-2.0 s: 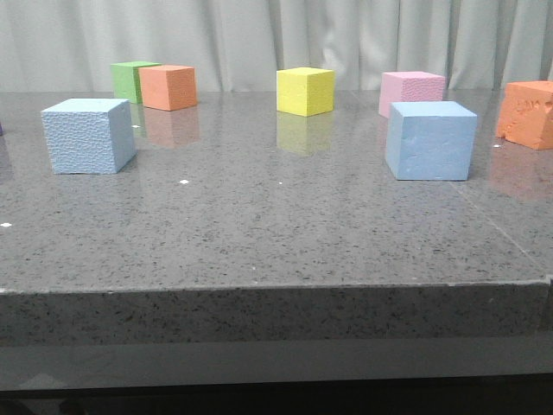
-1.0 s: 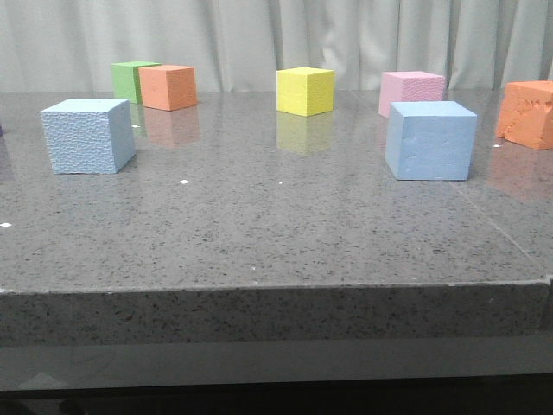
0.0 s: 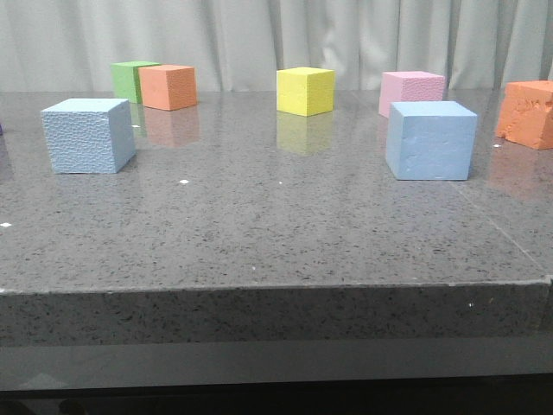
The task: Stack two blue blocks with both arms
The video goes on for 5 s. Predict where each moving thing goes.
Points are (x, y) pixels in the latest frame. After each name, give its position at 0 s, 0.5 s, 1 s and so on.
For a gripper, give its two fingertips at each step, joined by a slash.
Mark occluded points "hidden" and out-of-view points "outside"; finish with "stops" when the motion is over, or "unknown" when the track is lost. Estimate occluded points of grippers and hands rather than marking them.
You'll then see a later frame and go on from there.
smooth blue block: (431, 140) (431, 140) (431, 140) (431, 140) (431, 140) (431, 140) (431, 140) (431, 140) (427, 137) (405, 120) (362, 120)
robot's right gripper: outside outside outside outside outside outside outside (395, 70)/(466, 77) (386, 126)/(452, 131) (387, 124)/(440, 129) (299, 101)/(353, 102)

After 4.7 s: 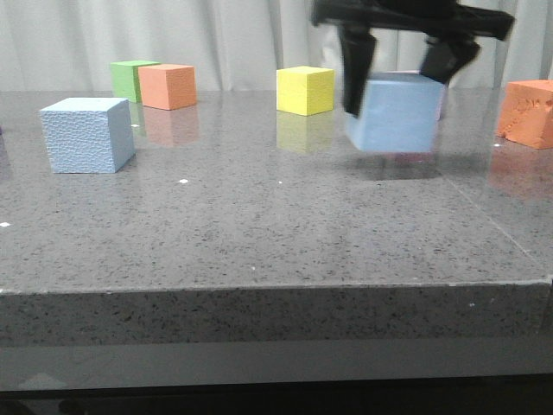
smooth blue block: (395, 112) (335, 126) (299, 135) stops
robot's left gripper: outside outside outside outside outside outside outside outside outside (35, 75)/(94, 85) (66, 119)/(122, 129)
robot's right gripper: (349, 95)/(402, 101) (273, 122)/(325, 122) (263, 119)/(324, 120) (286, 23)/(350, 28) outside outside outside stops

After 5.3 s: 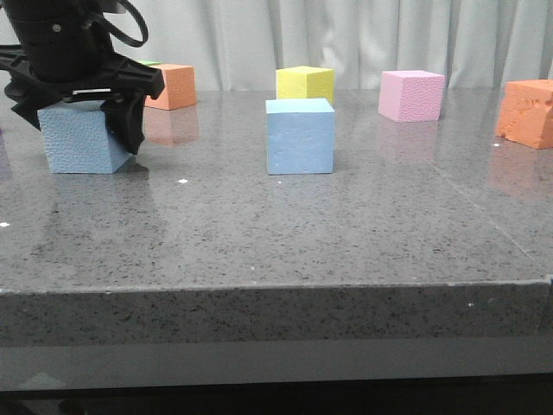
textured blue block: (88, 136) (166, 95) (244, 54) (293, 37) (297, 55) (300, 71) stops
robot's left gripper: (75, 138)/(125, 146) (154, 60)/(191, 70) outside (307, 35)/(314, 55) (310, 64)/(315, 86) (310, 57)/(316, 81) outside outside outside outside outside

